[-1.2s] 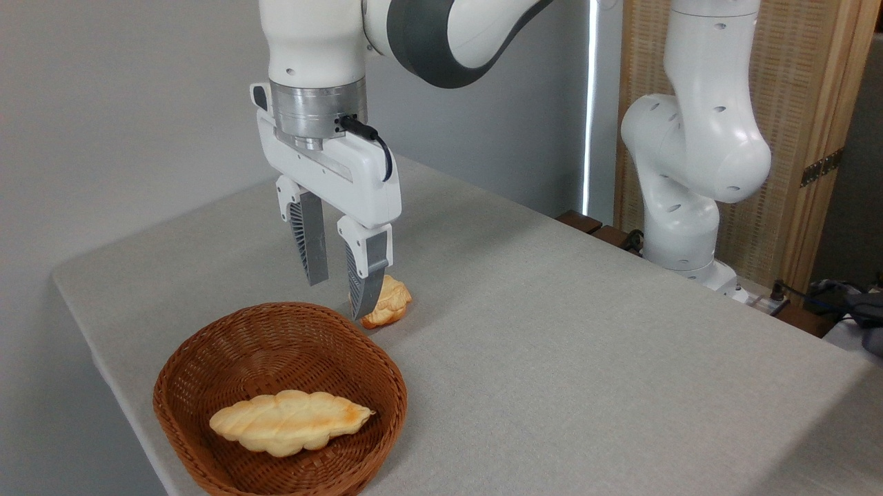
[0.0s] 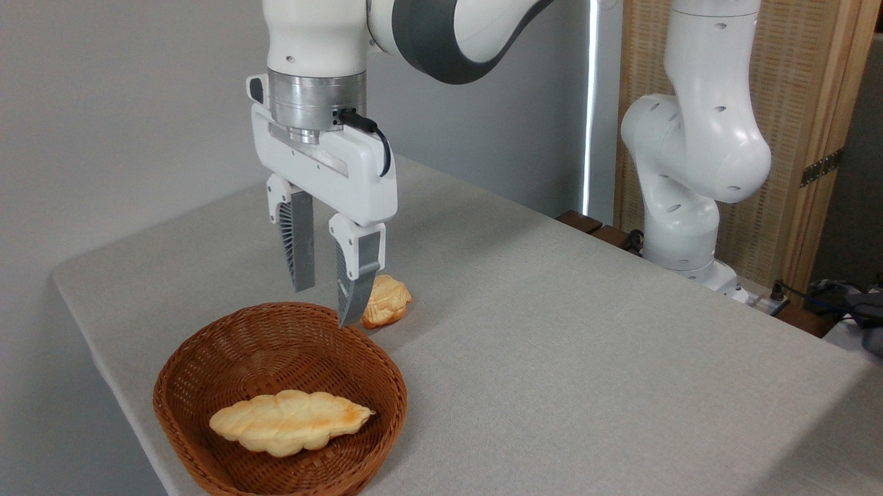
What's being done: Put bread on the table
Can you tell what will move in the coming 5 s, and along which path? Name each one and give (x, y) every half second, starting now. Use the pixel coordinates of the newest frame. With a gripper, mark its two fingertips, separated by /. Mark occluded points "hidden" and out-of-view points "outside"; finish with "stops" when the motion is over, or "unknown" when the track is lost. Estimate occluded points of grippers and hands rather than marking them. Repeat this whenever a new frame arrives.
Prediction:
long golden bread loaf: (290, 422) (290, 422) (291, 414) (291, 410) (290, 411) (289, 406) (285, 379) (317, 345) (401, 302) (436, 314) (458, 339)
robot gripper: (305, 288)/(348, 325) (283, 349)/(325, 389) (292, 390)/(318, 430) (297, 403)/(314, 442) (296, 407)/(310, 446) (299, 408)/(308, 435) (296, 375)/(304, 399) (326, 338)/(337, 359) (407, 294)/(423, 311) (407, 284)/(427, 305) (387, 282)/(411, 309)

